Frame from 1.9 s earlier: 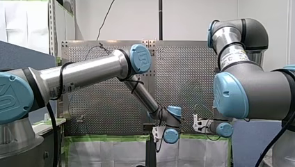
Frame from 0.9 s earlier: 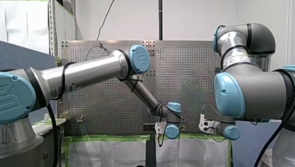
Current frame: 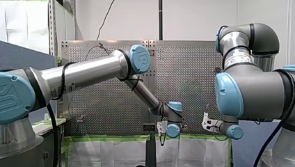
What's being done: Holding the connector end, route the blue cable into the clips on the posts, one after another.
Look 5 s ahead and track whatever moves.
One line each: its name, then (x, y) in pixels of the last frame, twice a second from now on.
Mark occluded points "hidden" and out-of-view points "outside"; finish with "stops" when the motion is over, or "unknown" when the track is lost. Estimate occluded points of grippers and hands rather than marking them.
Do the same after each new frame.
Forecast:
robot's left gripper: (180, 123) (177, 121) (177, 120) (176, 123) (175, 117) (177, 121) (174, 121) (173, 117) (171, 117) (171, 119) (168, 121)
robot's right gripper: (208, 123) (208, 123) (207, 121) (206, 120) (206, 118) (204, 120) (204, 121) (205, 119) (205, 117) stops

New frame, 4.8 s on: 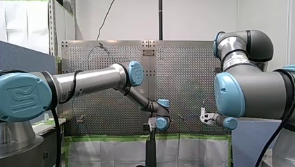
robot's left gripper: (169, 119) (171, 121) (176, 112) (174, 121) (177, 127) (180, 123) (181, 122) (181, 121) (180, 121) (179, 121) (177, 123)

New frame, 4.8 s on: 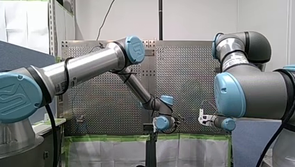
blue cable: (125, 88) (126, 87) (127, 87) (127, 87) (127, 87) (127, 87) (128, 87) (128, 86) (130, 86) (131, 85) (133, 85)
robot's left gripper: (178, 122) (177, 125) (176, 114) (174, 101) (168, 91) (163, 86) (156, 81) (149, 79) (143, 93) (138, 104) (138, 101)
robot's right gripper: (203, 118) (203, 119) (203, 119) (203, 119) (203, 119) (203, 119) (204, 119) (207, 121) (210, 118) (211, 108) (207, 93)

